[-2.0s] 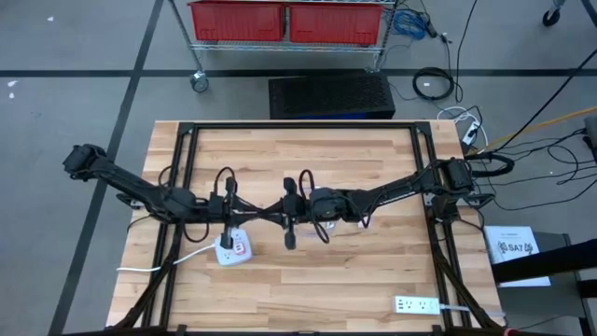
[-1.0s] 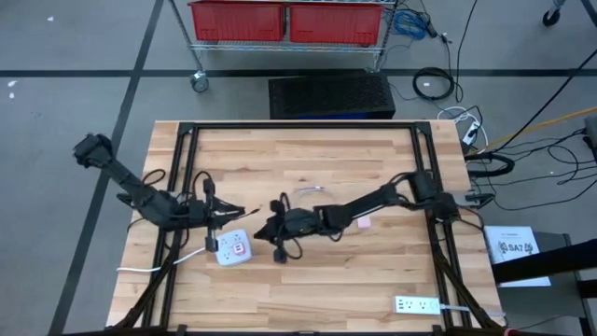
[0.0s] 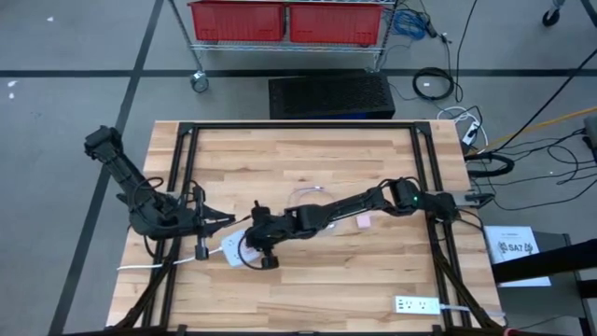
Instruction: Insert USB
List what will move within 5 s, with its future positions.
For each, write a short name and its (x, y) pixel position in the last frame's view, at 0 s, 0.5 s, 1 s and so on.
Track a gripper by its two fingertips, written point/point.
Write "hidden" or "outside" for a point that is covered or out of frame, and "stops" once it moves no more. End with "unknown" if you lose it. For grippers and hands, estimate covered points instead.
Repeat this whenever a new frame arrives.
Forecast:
short black USB cable: (239, 221) (238, 227) (236, 233) (244, 232) (248, 232) (248, 232) (249, 233) (249, 233) (249, 231) (252, 228) (257, 225)
square white power strip: (241, 247) (255, 246) (265, 240) (269, 239) stops
robot's left gripper: (235, 217)/(235, 219) (237, 225)/(237, 226) (246, 238)/(246, 240) (255, 241)/(256, 243) (258, 240)/(258, 241) (258, 241)/(258, 242) (258, 242)/(259, 244) (258, 243)/(259, 244) (258, 243)/(259, 244) (264, 237)/(265, 239) (277, 239)/(277, 240)
robot's right gripper: (251, 245)/(251, 245) (267, 243)/(267, 243) (276, 237)/(276, 237) (278, 237)/(278, 237) (280, 227)/(280, 227) (291, 218)/(291, 218) (275, 219)/(275, 219) (272, 226)/(272, 226) stops

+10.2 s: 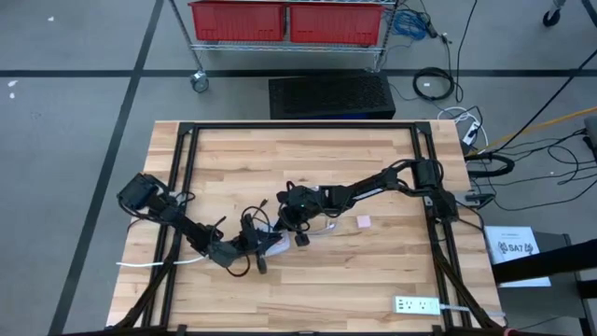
short black USB cable: (255, 215) (256, 215) (255, 214) (254, 213) (254, 212) (249, 214) (241, 217) (233, 220) stops
square white power strip: (271, 239) (271, 239) (271, 239) (269, 237) (267, 234) (259, 235) (248, 239) (237, 242) stops
robot's left gripper: (281, 236)/(282, 238) (282, 240)/(283, 244) (280, 238)/(281, 247) (268, 241)/(270, 250) (263, 251)/(264, 261) (253, 252)/(253, 263) (235, 239)/(236, 251) (235, 241)/(235, 245) (234, 244)/(234, 244) (233, 244)/(233, 245) (238, 252)/(238, 253)
robot's right gripper: (274, 229)/(274, 229) (274, 230)/(274, 230) (274, 229)/(274, 229) (272, 225)/(272, 225) (269, 220)/(269, 219) (276, 215)/(275, 209) (281, 231)/(281, 231) (255, 241)/(255, 241) (267, 244)/(267, 244) (307, 253)/(307, 253) (347, 266)/(347, 266)

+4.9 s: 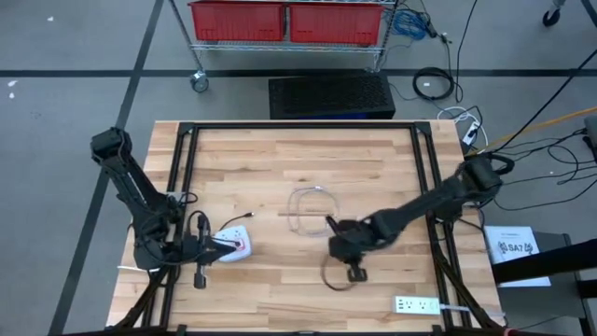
rectangular white power strip: (417, 305) (417, 305) (417, 305) (417, 305) (417, 305) (414, 304) (402, 297) (390, 289) (377, 283) (363, 276) (356, 272)
robot's left gripper: (235, 250)/(235, 251) (246, 257)/(246, 257) (256, 262)/(256, 263) (266, 259)/(266, 259) (268, 259)/(268, 260) (270, 256)/(270, 256) (269, 256)/(269, 256) (271, 252)/(271, 253) (277, 251)/(277, 251) (289, 248)/(289, 249) (314, 263)/(313, 263)
robot's right gripper: (340, 260)/(340, 260) (379, 280)/(379, 280) (392, 285)/(392, 285) (391, 280)/(391, 280) (397, 284)/(397, 284) (412, 302)/(412, 302) (407, 306)/(407, 306) (386, 288)/(386, 288) (362, 274)/(362, 274) (352, 271)/(352, 271) (349, 267)/(349, 267)

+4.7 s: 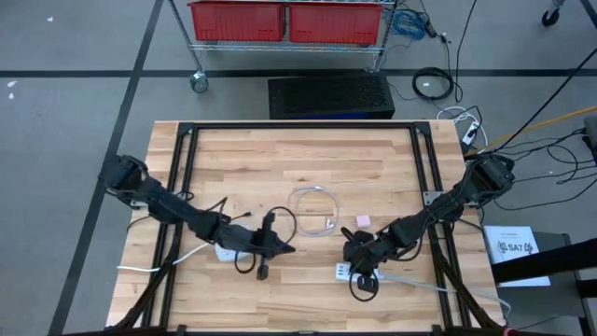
robot's left gripper: (295, 251)/(295, 251) (322, 269)/(322, 269) (340, 271)/(340, 271) (339, 268)/(339, 268) stops
robot's right gripper: (351, 270)/(351, 270) (349, 267)/(349, 267) (348, 267)/(348, 267) (346, 268)/(346, 268) (344, 270)/(344, 268) (348, 268)/(350, 262) (367, 226)/(372, 222) (365, 223)/(366, 217) (367, 227)/(367, 211) (367, 233)/(366, 224) (376, 262)/(378, 255)

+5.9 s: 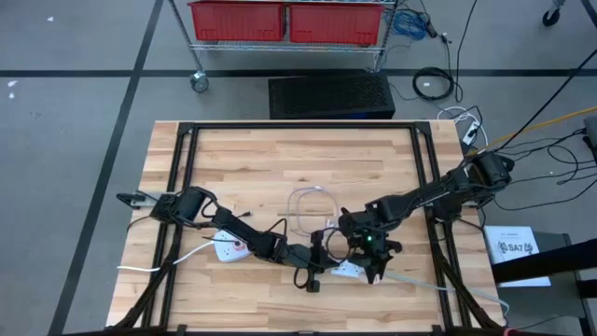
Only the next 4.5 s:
pink charger block: (375, 278) hidden hidden (346, 227) (345, 228) (343, 229) (341, 230) (340, 231) hidden hidden
robot's right gripper: (371, 284)/(378, 281) (366, 273)/(370, 268) (370, 233)/(370, 233) (363, 227)/(364, 225) (353, 225)/(357, 216) (351, 232)/(351, 230) (340, 236)/(346, 224) (340, 237)/(344, 229) (365, 235)/(367, 226) (370, 244)/(366, 235)

